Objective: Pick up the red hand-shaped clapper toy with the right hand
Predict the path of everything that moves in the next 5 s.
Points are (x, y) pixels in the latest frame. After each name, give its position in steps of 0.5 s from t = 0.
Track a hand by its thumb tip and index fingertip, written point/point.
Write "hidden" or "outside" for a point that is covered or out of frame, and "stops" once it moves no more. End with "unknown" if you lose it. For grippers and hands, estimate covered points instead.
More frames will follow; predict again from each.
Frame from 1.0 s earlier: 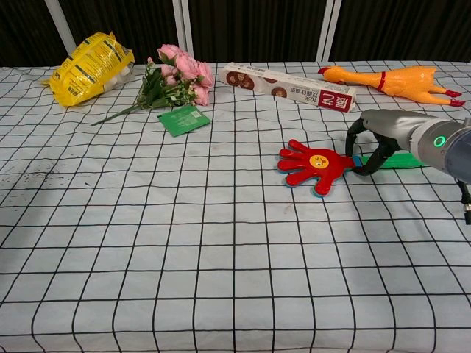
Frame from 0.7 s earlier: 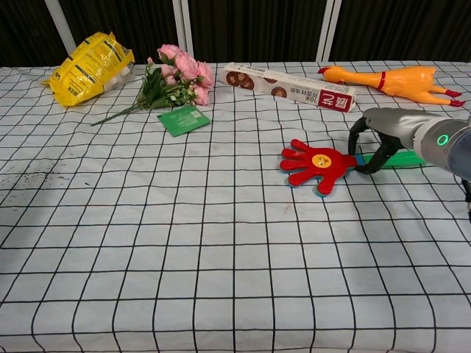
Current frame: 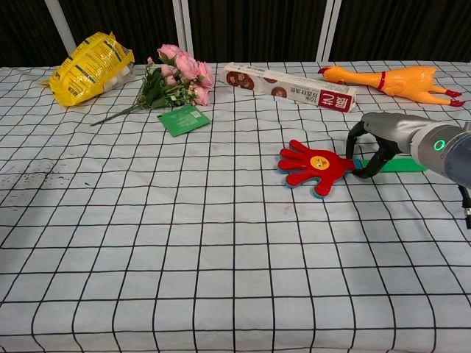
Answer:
red hand-shaped clapper toy: (336, 166) (333, 165) (326, 157) (326, 137) (326, 69) (336, 21) (343, 78) (344, 31) hidden (344, 32) hidden
right robot hand: (352, 172)/(350, 158) (352, 171)/(349, 157) (347, 159)/(344, 144) (347, 138)/(344, 122) (335, 77)/(337, 62) (347, 33)/(347, 19) (358, 85)/(359, 70) (358, 40)/(362, 26) outside (364, 37)/(368, 22) outside

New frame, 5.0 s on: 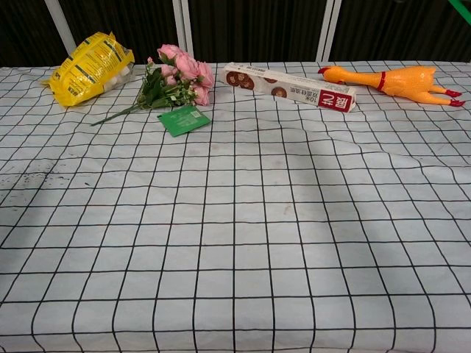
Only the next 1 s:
red hand-shaped clapper toy: hidden (341, 85) (350, 150)
right robot hand: outside (369, 87)/(364, 70) (373, 149)/(369, 133)

